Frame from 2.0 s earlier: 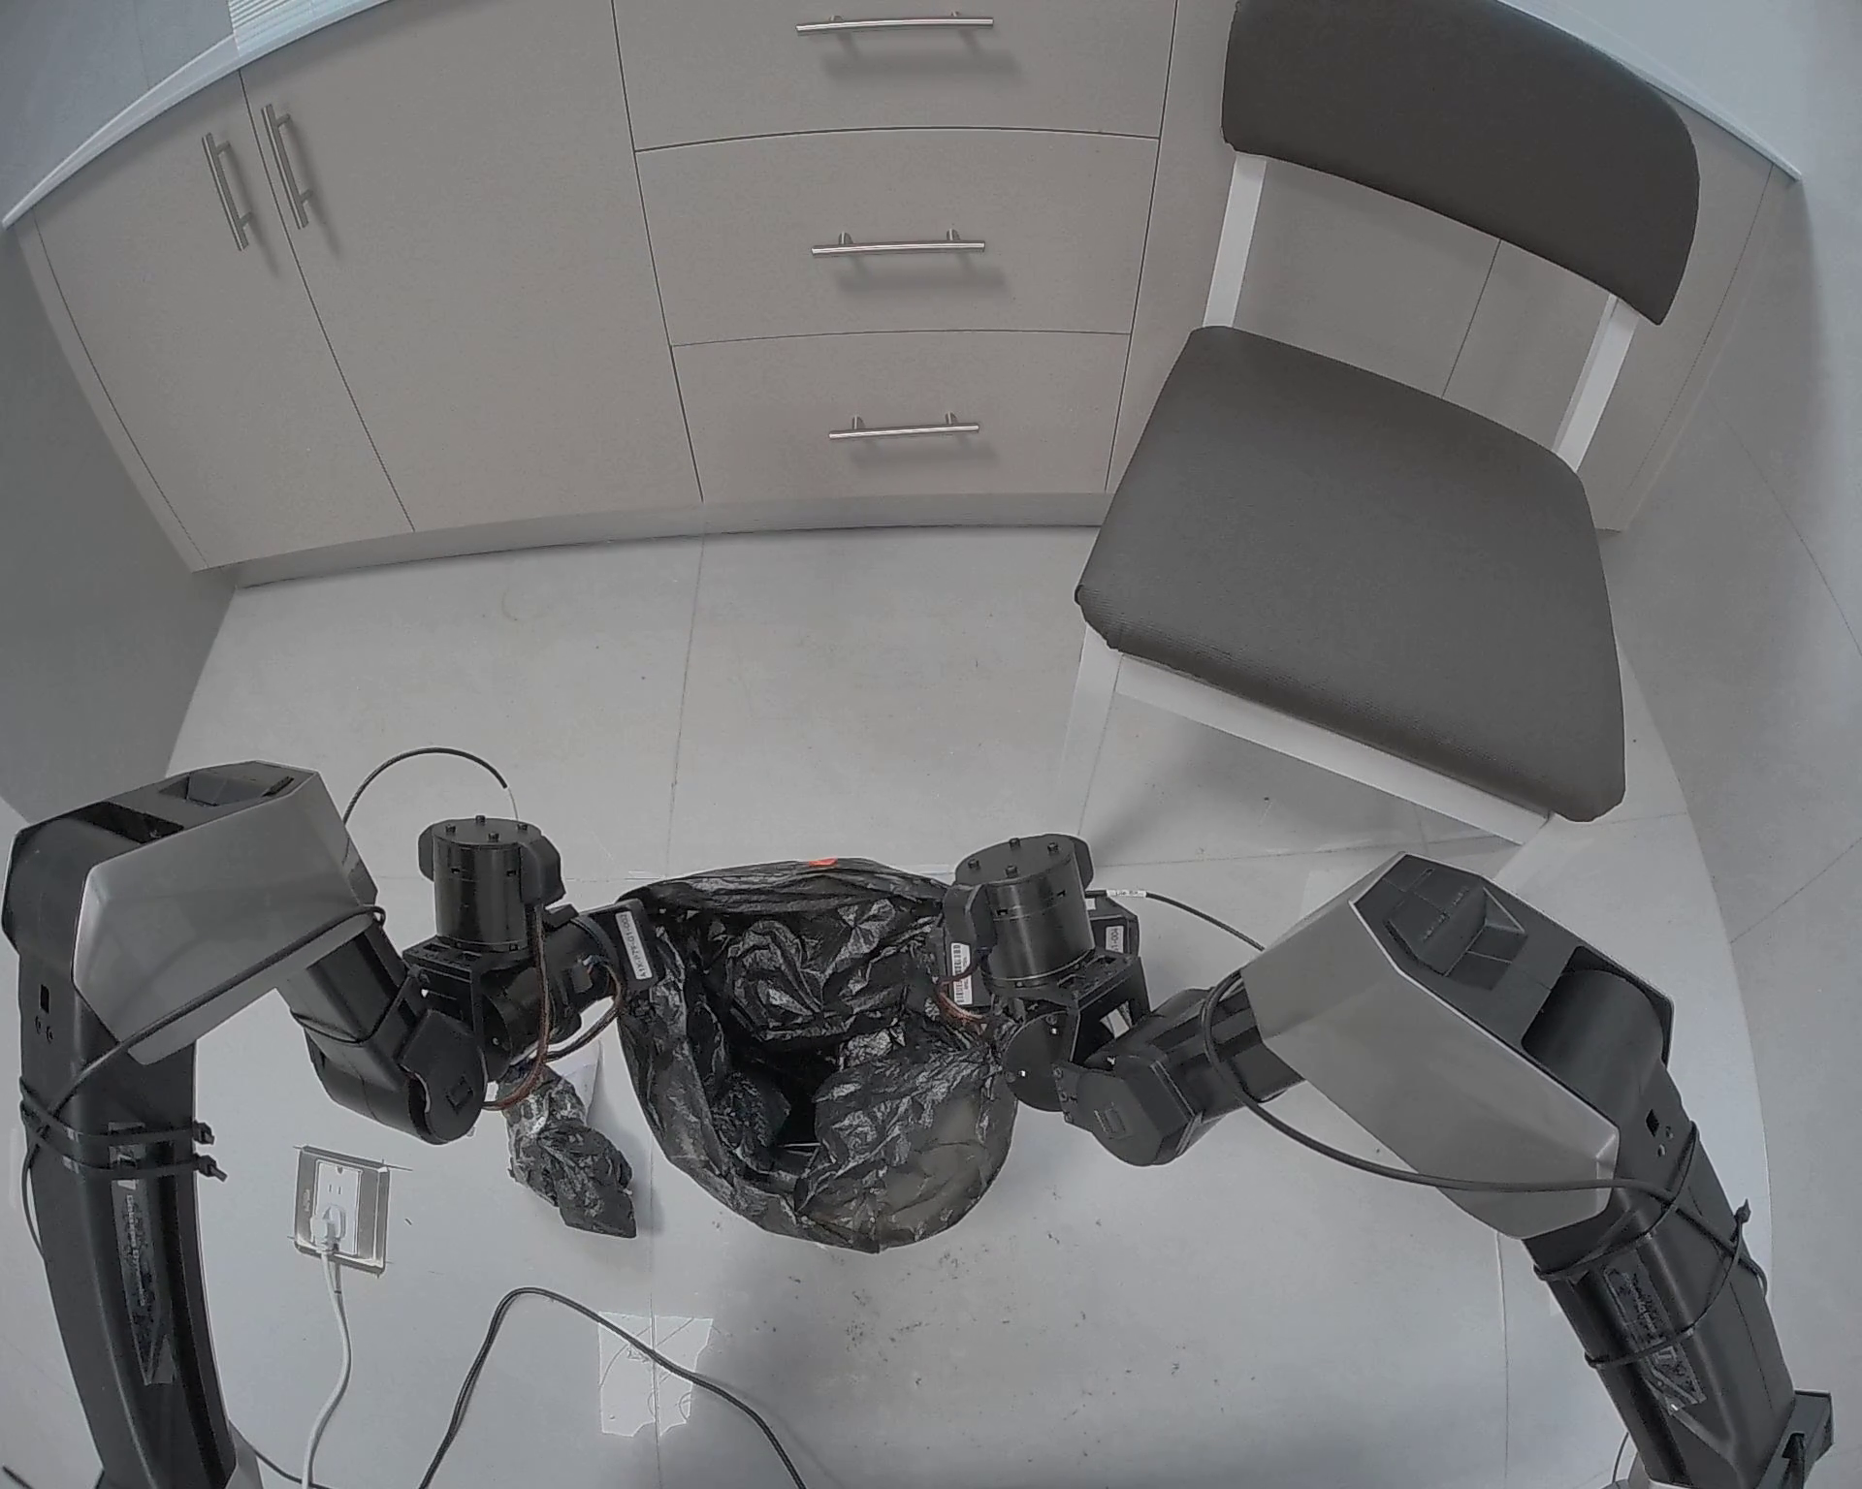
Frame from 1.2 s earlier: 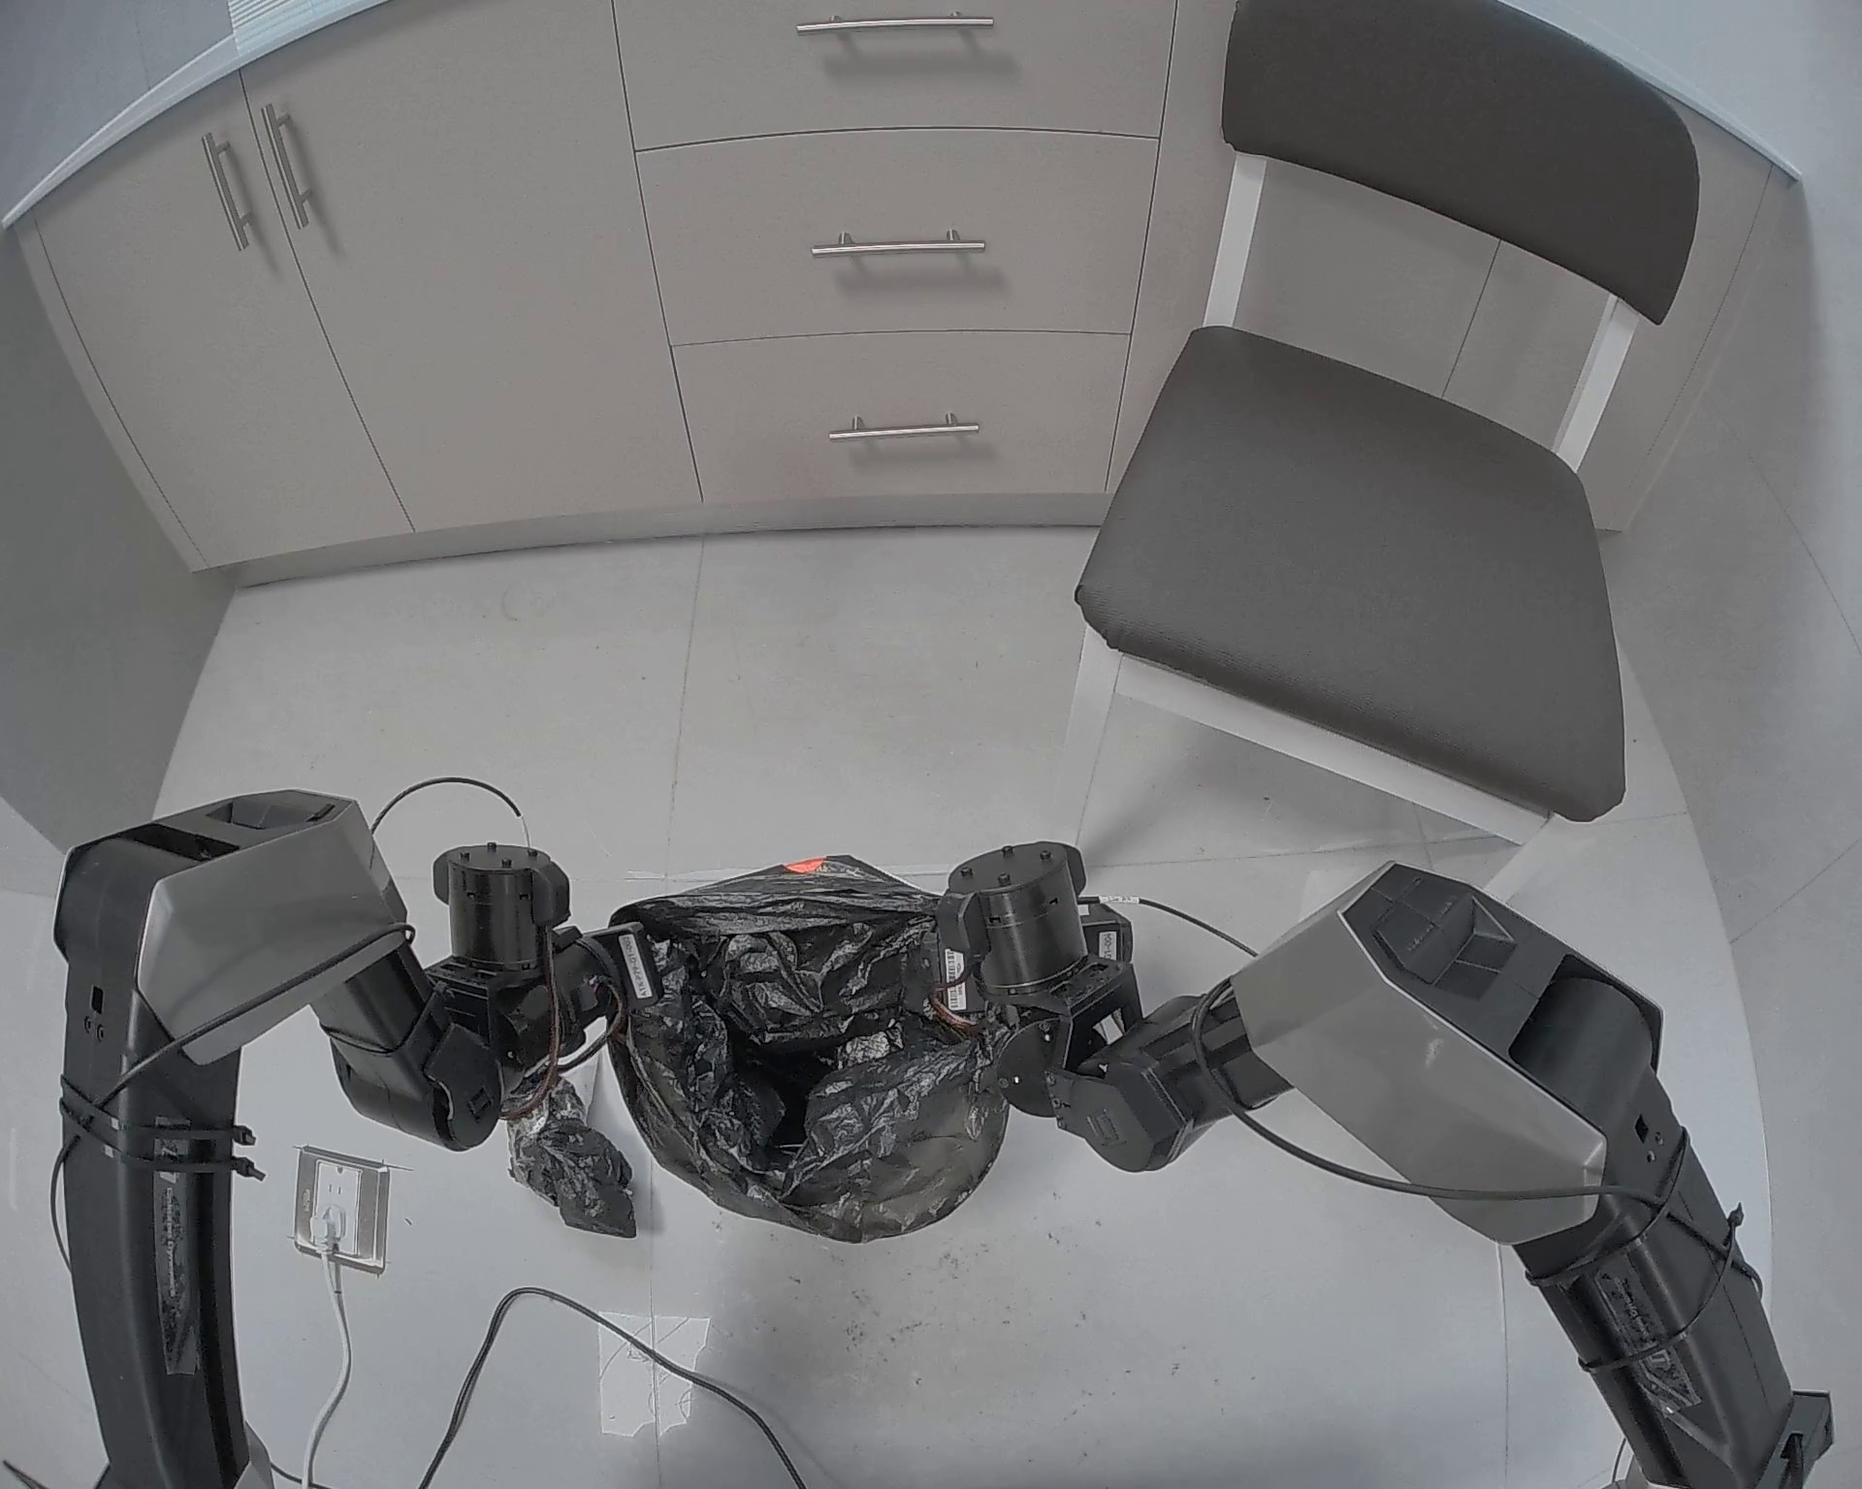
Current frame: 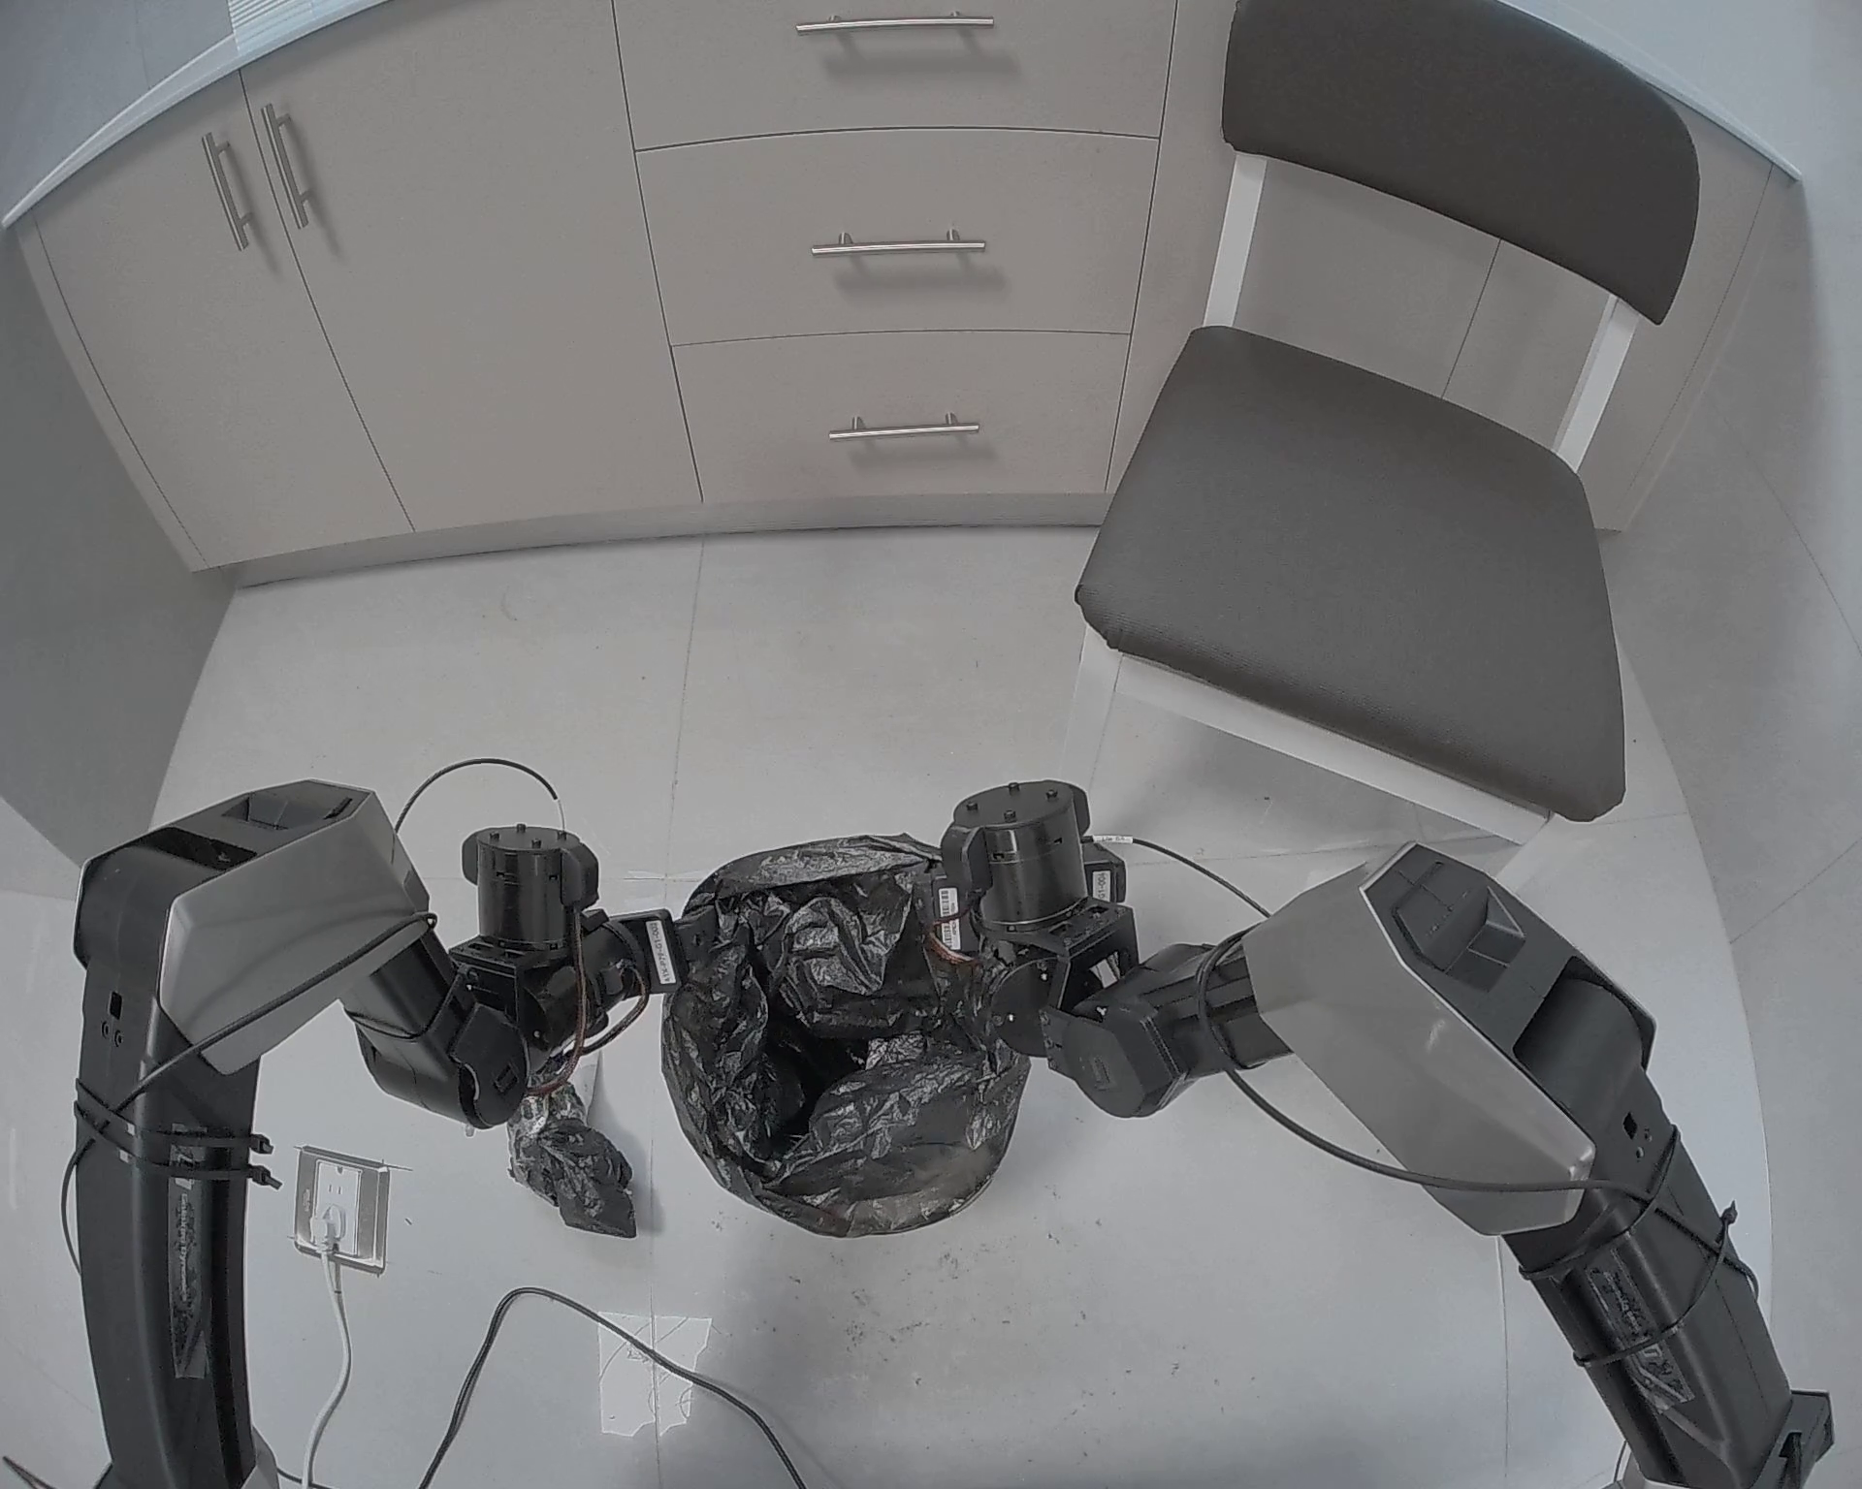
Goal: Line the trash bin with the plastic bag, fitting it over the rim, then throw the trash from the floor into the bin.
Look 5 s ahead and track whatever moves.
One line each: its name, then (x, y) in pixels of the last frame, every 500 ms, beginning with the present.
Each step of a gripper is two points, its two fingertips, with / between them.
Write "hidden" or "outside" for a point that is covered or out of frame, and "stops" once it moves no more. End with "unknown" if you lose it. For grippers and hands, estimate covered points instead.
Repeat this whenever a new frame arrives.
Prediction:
black plastic bin liner: (844, 1032) (856, 1031) (868, 1030) (873, 1029) (878, 1029) (883, 1031) (886, 1034) (888, 1037) (890, 1040) (890, 1043) (892, 1056)
round trash bin: (847, 1044) (858, 1043) (869, 1042) (873, 1041) (878, 1041) (881, 1041) (883, 1042) (886, 1044) (890, 1046) (890, 1049) (891, 1061)
robot's left gripper: (597, 937)/(711, 921) (615, 952)/(731, 939) (618, 945)/(736, 931) (651, 954)/(773, 929) (676, 987)/(796, 969) (684, 1008)/(803, 993) stops
robot's right gripper: (944, 854)/(1081, 842) (965, 848)/(1094, 841) (989, 857)/(1115, 851) (972, 859)/(1101, 848) (968, 831)/(1102, 817) (992, 832)/(1123, 819) (990, 843)/(1120, 833) (1018, 873)/(1142, 862) (1062, 841)/(1184, 837) (1015, 884)/(1151, 877) (1048, 1026)/(1185, 1015)

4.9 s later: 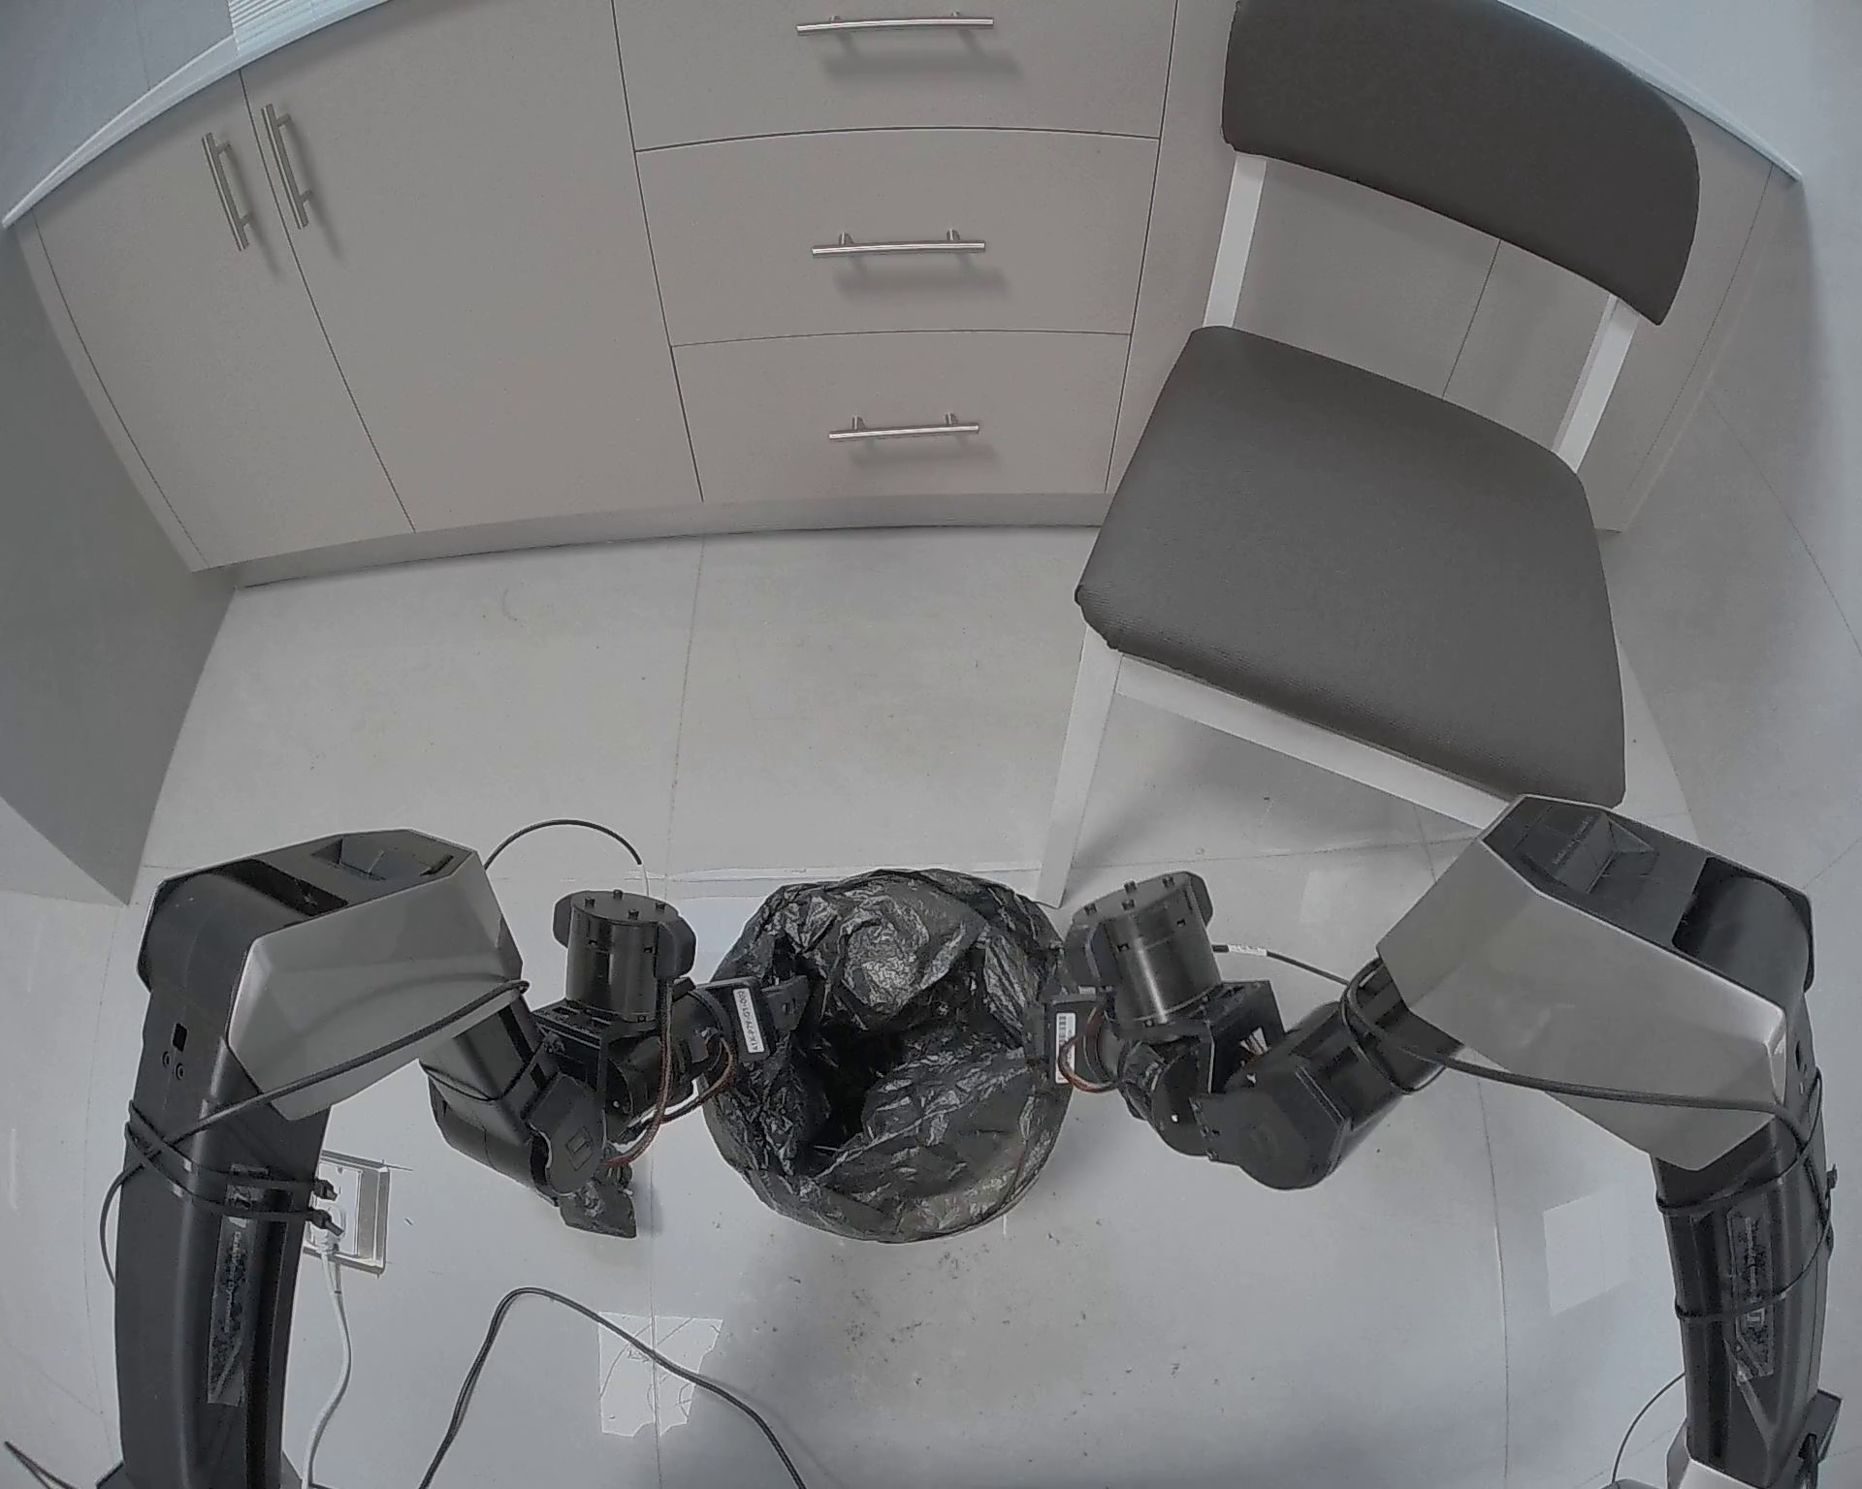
robot's right gripper: (1038, 1003)/(1175, 992) (1043, 1126)/(1183, 1102) (1055, 1181)/(1193, 1149) (1057, 1170)/(1199, 1138) (907, 1145)/(1068, 1102) (778, 1161)/(928, 1115) (745, 1256)/(889, 1203) (733, 1313)/(876, 1259) (923, 1042)/(1069, 1022) (946, 1025)/(1080, 1009) (977, 1000)/(1105, 990)

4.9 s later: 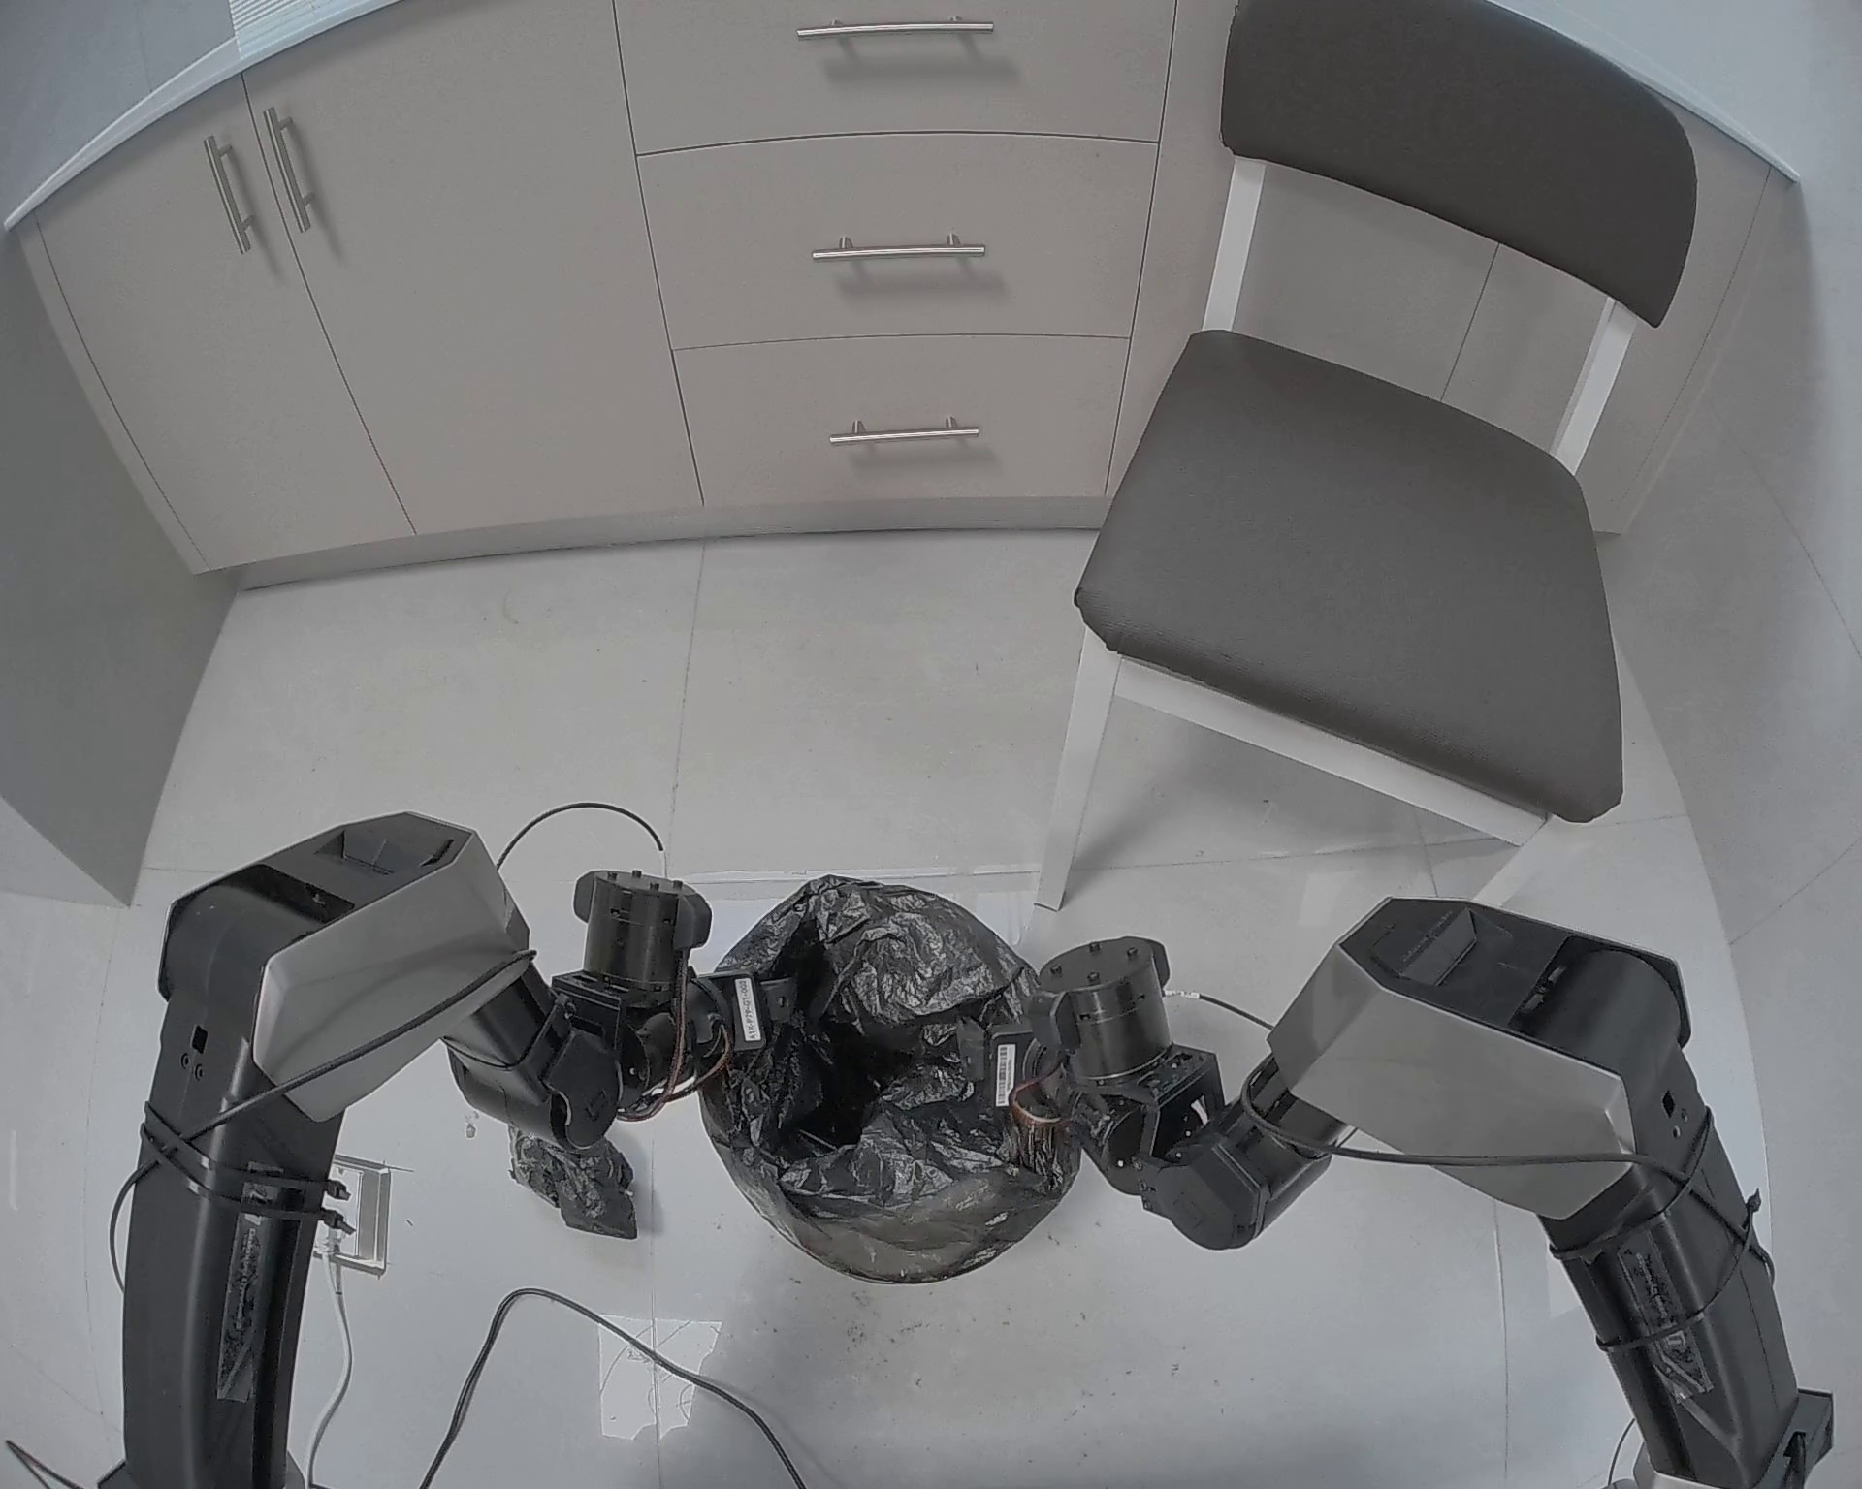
robot's left gripper: (673, 1007)/(790, 995) (685, 1007)/(804, 998) (695, 1003)/(816, 994) (696, 1001)/(817, 991) (695, 1000)/(815, 990) (695, 1000)/(815, 990) (696, 999)/(816, 985) (695, 1001)/(815, 987) (672, 1031)/(794, 1015) (627, 1014)/(754, 989) (547, 971)/(667, 936)
robot's right gripper: (969, 1017)/(1098, 1004) (1007, 953)/(1133, 952) (986, 991)/(1117, 982) (857, 1083)/(1005, 1057) (800, 1149)/(944, 1116) (793, 1205)/(930, 1166) (782, 1274)/(918, 1228) (764, 1268)/(905, 1220) (776, 1227)/(929, 1184) (860, 1050)/(1005, 1041) (921, 1042)/(1051, 1047)

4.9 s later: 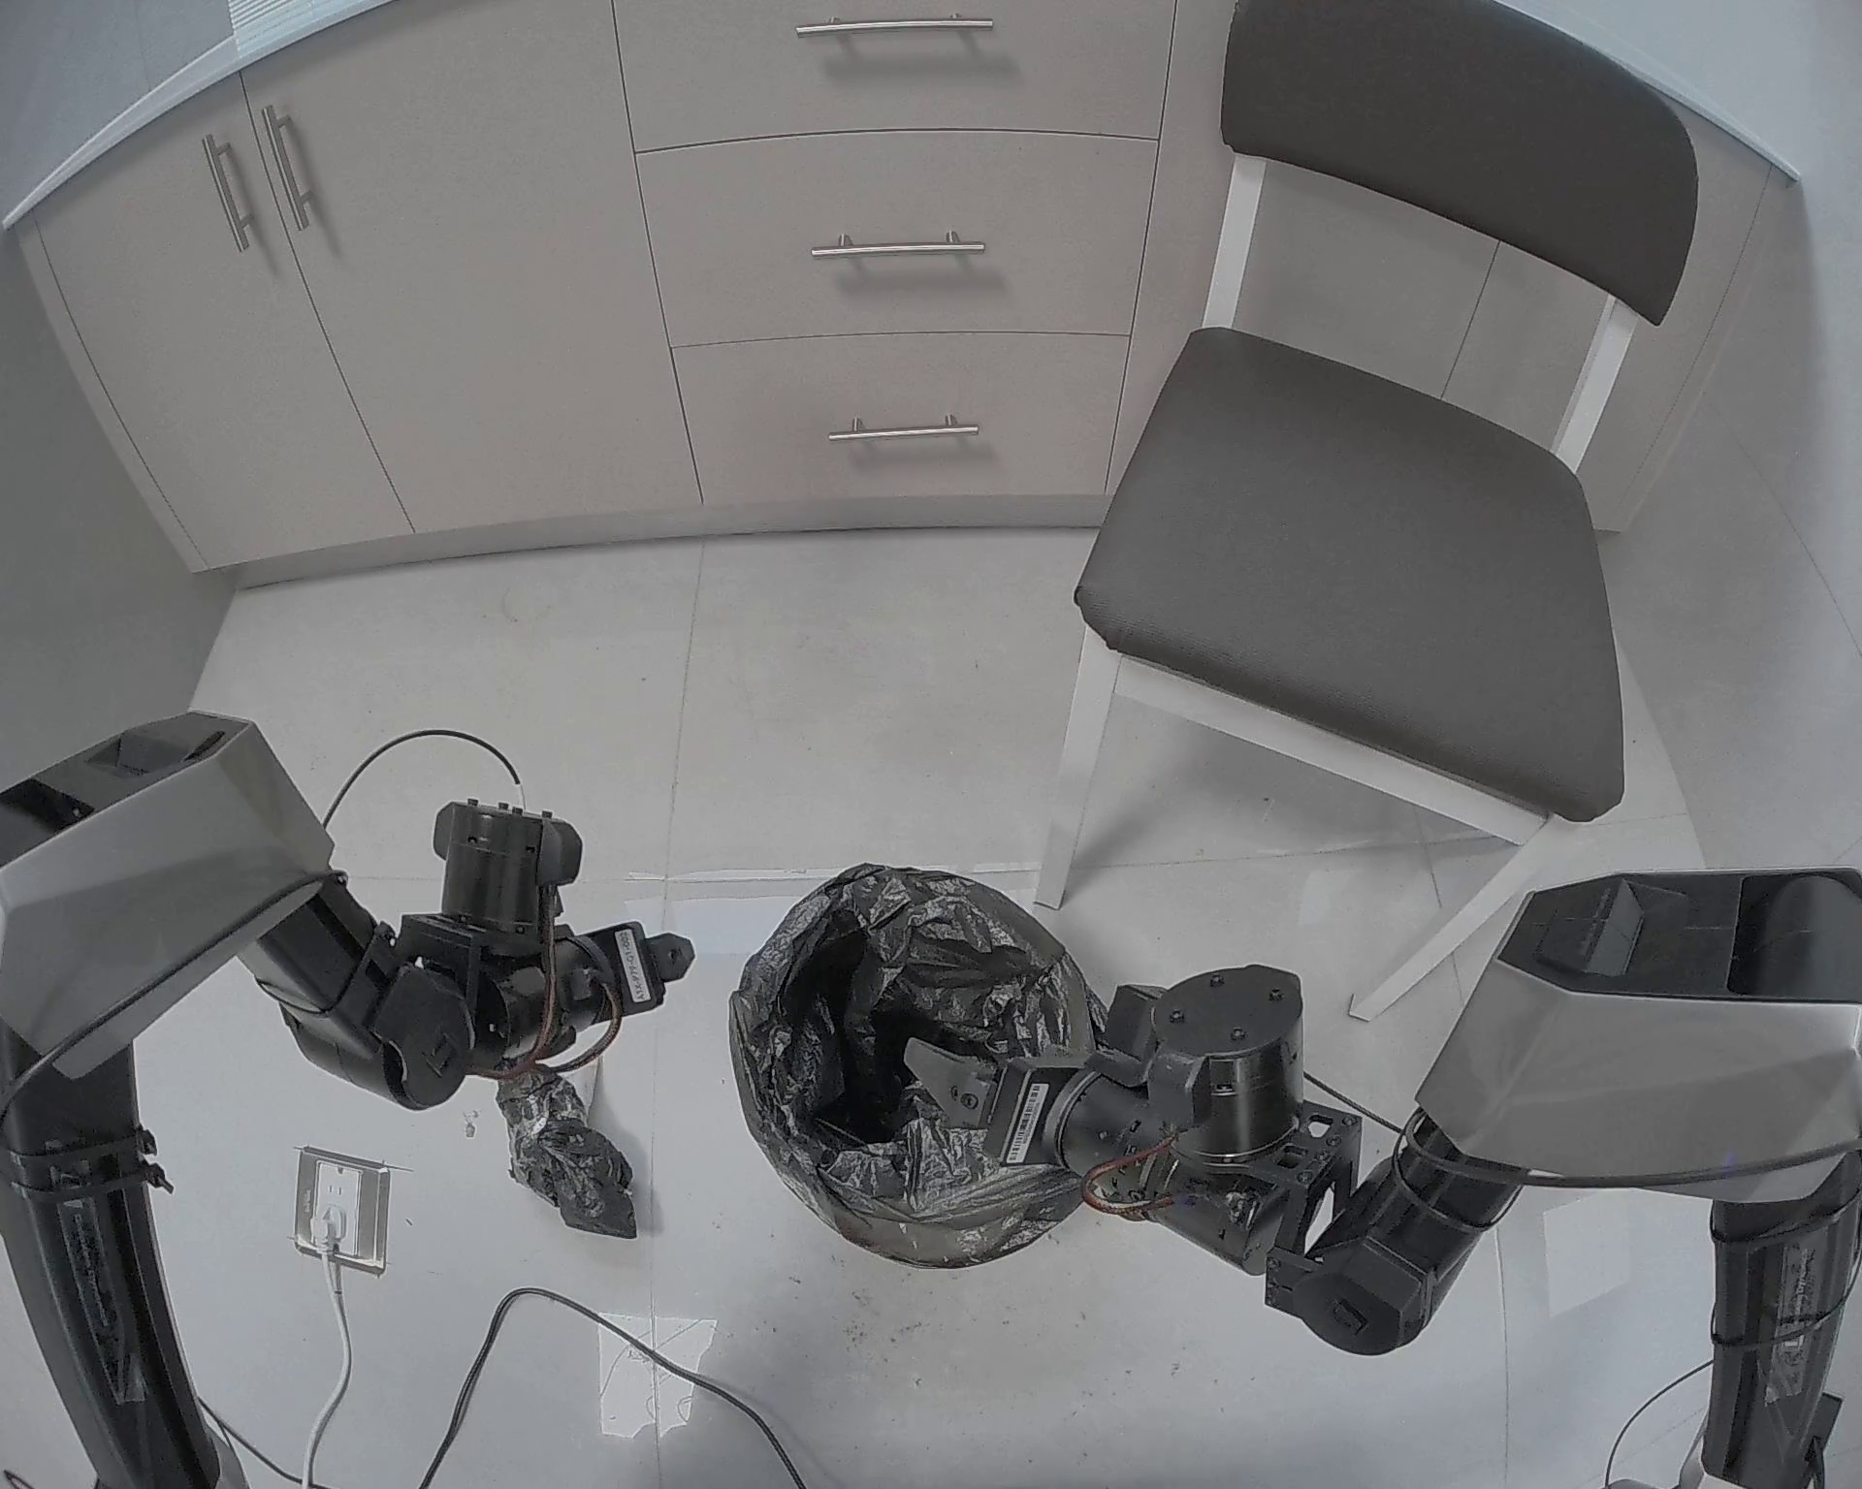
crumpled black plastic trash: (567, 1149) (567, 1149) (567, 1149) (567, 1152) (565, 1180) (555, 1237) (552, 1243) (555, 1241) (596, 1210) (660, 1073) (709, 1014)
robot's left gripper: (562, 985)/(685, 954) (519, 888)/(626, 843) (537, 900)/(636, 857) (542, 1024)/(639, 991) (514, 1184)/(616, 1168) (500, 1269)/(603, 1264) (501, 1271)/(597, 1267) (549, 1276)/(555, 1275) (598, 1245)/(604, 1245) (671, 1087)/(679, 1086) (662, 1028)/(671, 1027)

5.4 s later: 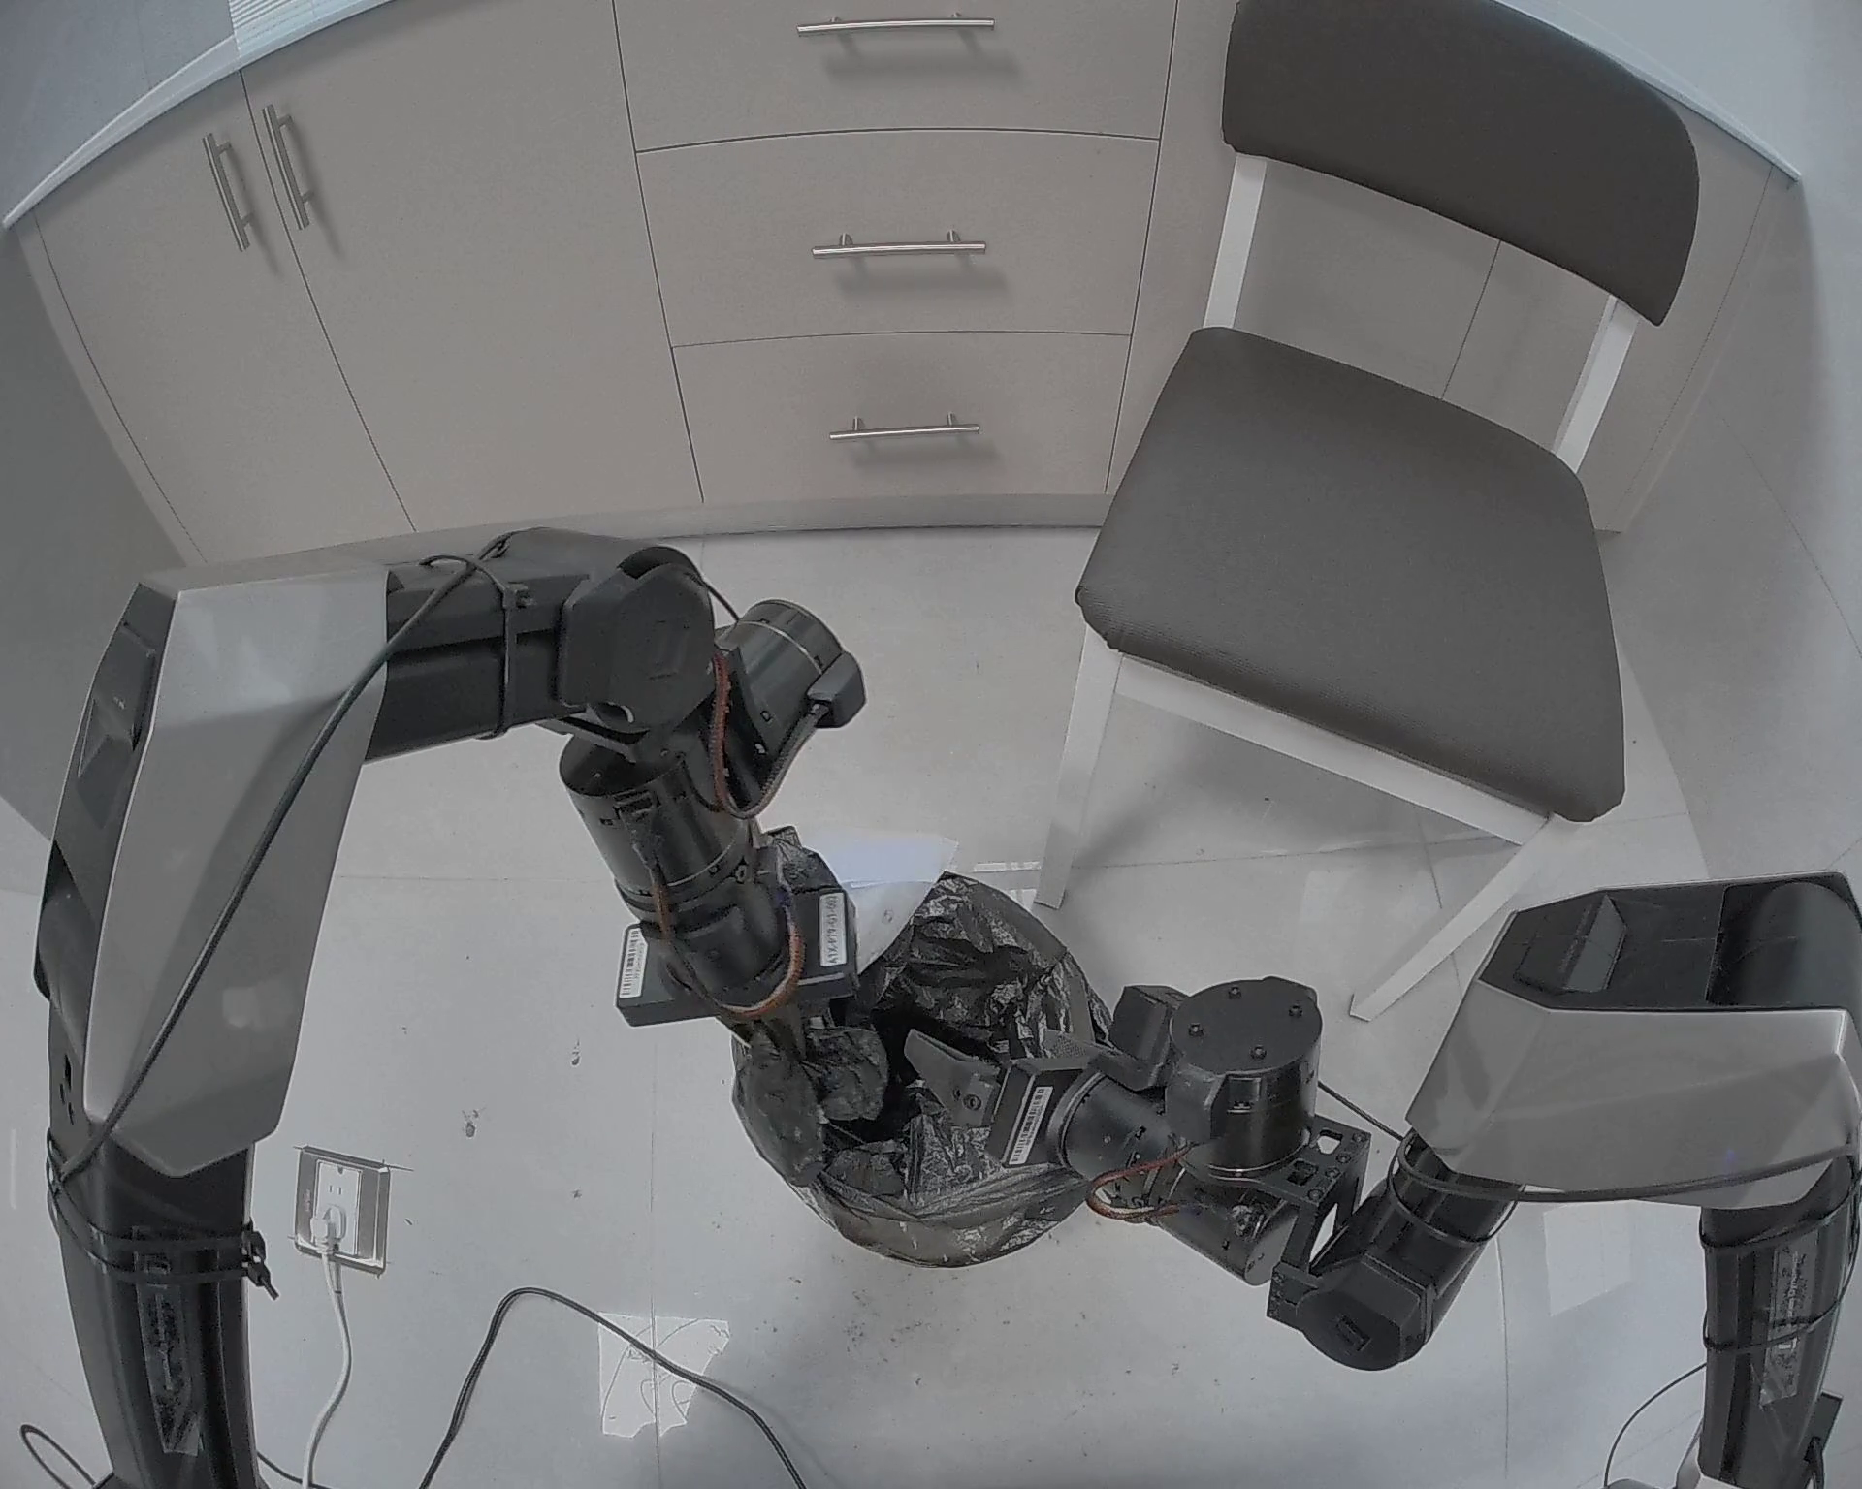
crumpled black plastic trash: (800, 1018) (867, 1038) (884, 1064) (899, 1084) (907, 1085) stops
robot's left gripper: (789, 1062)/(799, 1060) (860, 1064)/(870, 1063) (857, 1101)/(867, 1101) (789, 1099)/(947, 1080) (786, 1073)/(947, 1059) (668, 1064)/(827, 1049) (525, 1035)/(692, 1002) (173, 950)/(336, 845) outside (50, 1390)/(60, 1392) (97, 1447)/(117, 1476)
robot's right gripper: (917, 1035)/(1047, 1034) (916, 1037)/(1049, 1030) (928, 1013)/(1062, 1009) (933, 997)/(1067, 995) (928, 999)/(1062, 997) (916, 1008)/(1051, 1002) (867, 958)/(1021, 953) (769, 855)/(932, 857) (770, 904)/(928, 900) (838, 976)/(880, 976) (873, 1005)/(878, 1005)

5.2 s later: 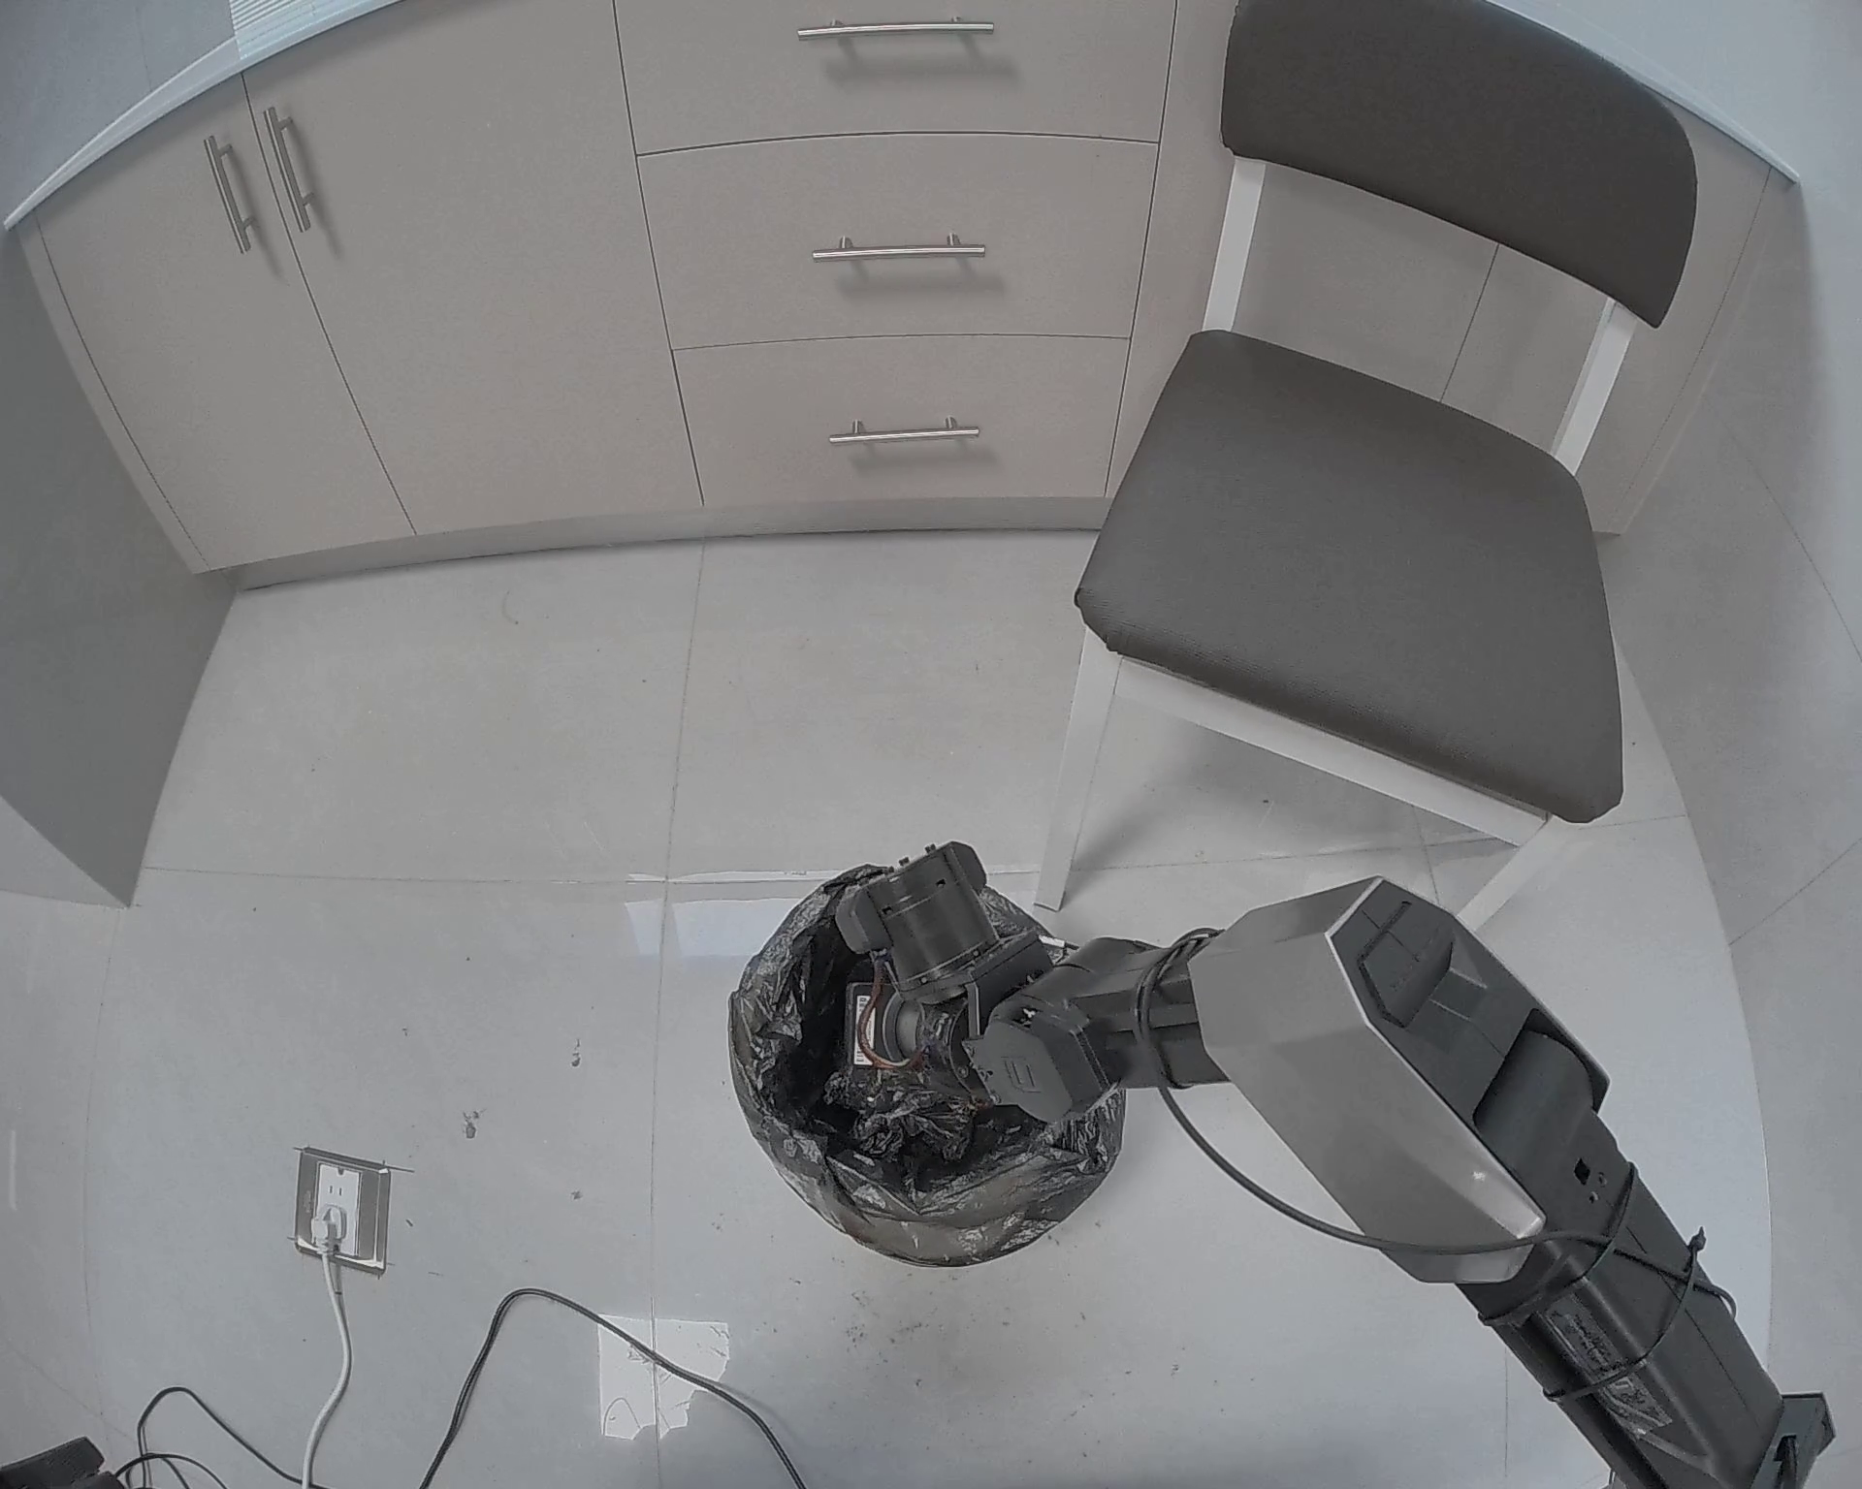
robot's left gripper: (100, 1450)/(122, 1480) (101, 1447)/(120, 1476) (90, 1439)/(97, 1464) (91, 1441)/(98, 1467) (60, 1409)/(64, 1434) (52, 1272)/(134, 1287) (71, 1260)/(179, 1287) (85, 1256)/(216, 1324) (86, 1262)/(204, 1314) stops
robot's right gripper: (901, 1013)/(906, 1013) (929, 1078)/(934, 1078) (954, 1070)/(959, 1070) (973, 984)/(978, 984) (1036, 776)/(1043, 778) (1472, 283)/(1477, 289) outside outside outside outside outside

